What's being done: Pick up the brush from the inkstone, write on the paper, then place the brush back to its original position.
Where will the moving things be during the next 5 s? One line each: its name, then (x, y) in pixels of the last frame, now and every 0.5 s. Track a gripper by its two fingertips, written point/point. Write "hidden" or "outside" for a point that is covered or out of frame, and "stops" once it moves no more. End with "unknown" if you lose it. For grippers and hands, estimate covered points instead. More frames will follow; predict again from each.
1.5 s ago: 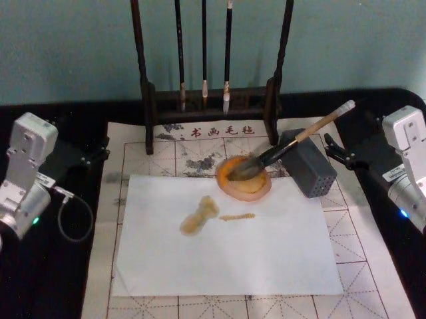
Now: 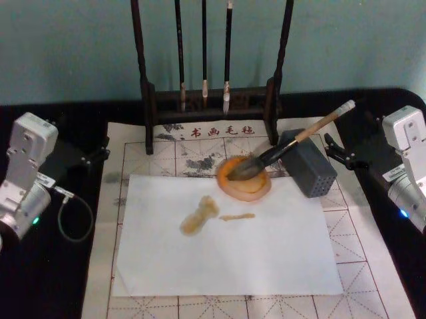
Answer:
robot's right gripper: (328, 135)/(366, 114) (328, 135)/(366, 114) (327, 135)/(366, 117) (326, 125)/(359, 125) (327, 113)/(351, 129) (317, 106)/(335, 128) (311, 106)/(329, 130) (311, 102)/(330, 126) (312, 101)/(331, 125) (314, 105)/(328, 121) (319, 111)/(324, 117)

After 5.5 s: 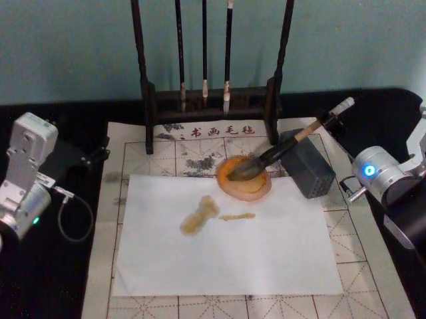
large calligraphy brush with wooden handle: (286, 144) (287, 126) (287, 109) (278, 115) (271, 124) (270, 131) (268, 154) (265, 167) (261, 169) (256, 174) (258, 182)
robot's right gripper: (320, 111)/(323, 116) (319, 92)/(323, 96) (305, 67)/(312, 68) (289, 72)/(297, 70) (274, 83)/(282, 79) (274, 93)/(281, 89) (269, 121)/(276, 114) (264, 136)/(271, 129) (258, 139)/(265, 132) (253, 145)/(260, 138) (254, 155)/(260, 148)

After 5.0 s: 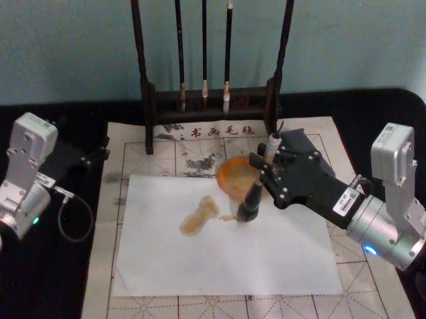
large calligraphy brush with wooden handle: (258, 182) (262, 195) (264, 204) (267, 198) (271, 168) (277, 139) (282, 128) (285, 125) (288, 124) (288, 129) (288, 133)
robot's right gripper: (254, 155)/(260, 148) (258, 170)/(265, 162) (261, 178)/(267, 169) (264, 171)/(271, 163) (271, 137)/(278, 130) (282, 103)/(289, 98) (295, 86)/(301, 85) (304, 82)/(309, 83) (312, 84)/(317, 87) (313, 92)/(317, 96) (314, 99)/(318, 103)

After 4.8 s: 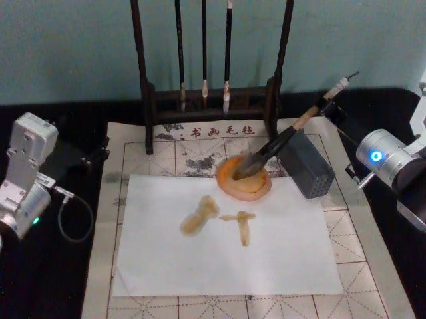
large calligraphy brush with wooden handle: (289, 132) (286, 136) (286, 138) (285, 141) (284, 143) stops
robot's right gripper: (314, 96)/(319, 100) (312, 101)/(316, 105) (313, 103)/(317, 107) (314, 108)/(318, 113) (314, 108)/(318, 113) (310, 103)/(320, 116) (306, 98)/(324, 121) (307, 104)/(327, 125) (318, 122)/(344, 135) (310, 140)/(346, 135) (306, 146)/(343, 136)

